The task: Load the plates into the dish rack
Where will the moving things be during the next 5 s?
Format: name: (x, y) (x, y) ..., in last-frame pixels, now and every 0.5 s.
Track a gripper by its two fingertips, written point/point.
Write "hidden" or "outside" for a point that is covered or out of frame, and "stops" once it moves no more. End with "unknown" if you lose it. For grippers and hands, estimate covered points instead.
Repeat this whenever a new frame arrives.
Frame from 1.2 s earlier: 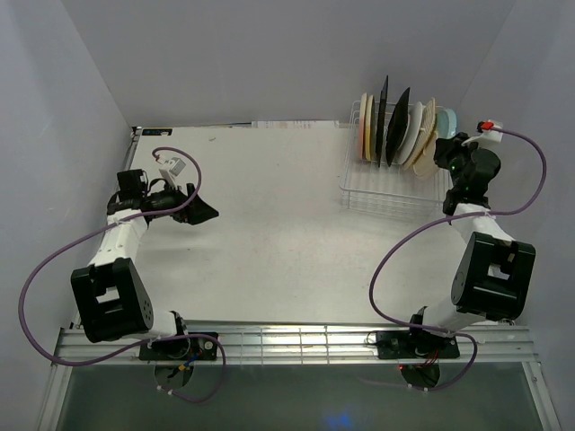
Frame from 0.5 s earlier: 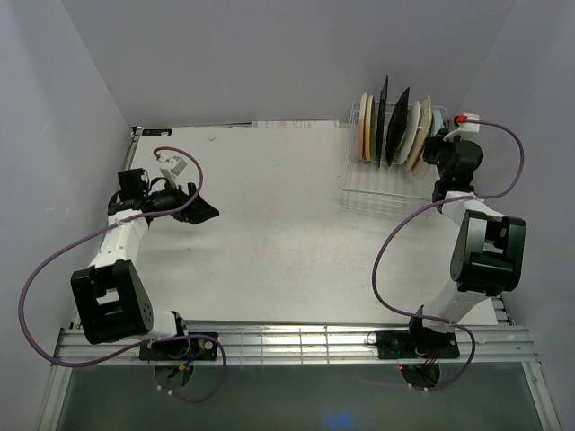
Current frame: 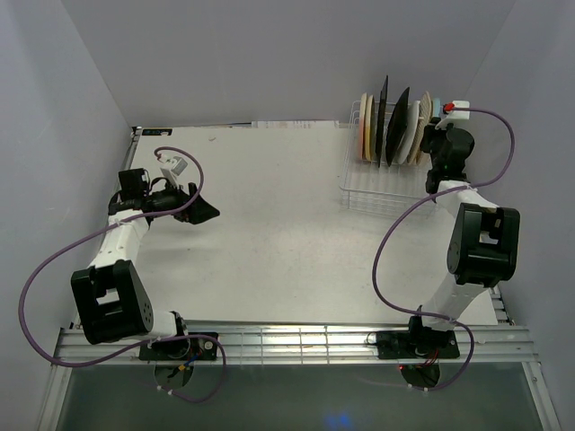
beige woven plate: (425, 135) (424, 136) (423, 140) (422, 144) (422, 146) (426, 142) (428, 137) (429, 131) (432, 137) stops
robot's right gripper: (425, 126)/(430, 127) (425, 129)/(429, 130) (425, 135)/(429, 135) (422, 139)/(429, 139) (421, 137)/(430, 138) (428, 138)/(432, 138) (432, 121)/(436, 121) (432, 121)/(436, 121) (440, 132)/(444, 132) (441, 133)/(444, 134) (434, 139)/(442, 141)

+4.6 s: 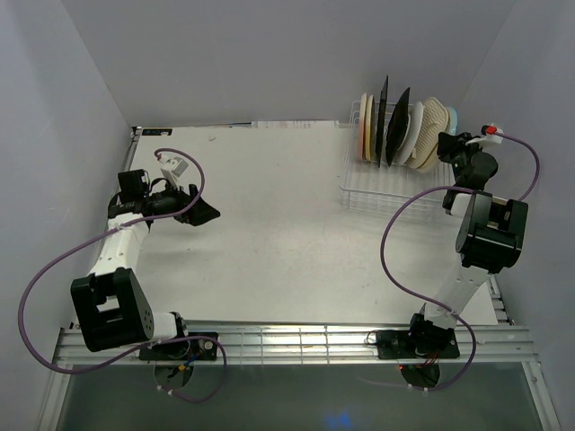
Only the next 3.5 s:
robot's right gripper: (441, 133)/(444, 134) (432, 139)/(441, 141) (426, 140)/(444, 144) (428, 135)/(451, 140) (433, 137)/(458, 144) (389, 144)/(416, 148) (359, 195)/(385, 193) (359, 223)/(383, 220)

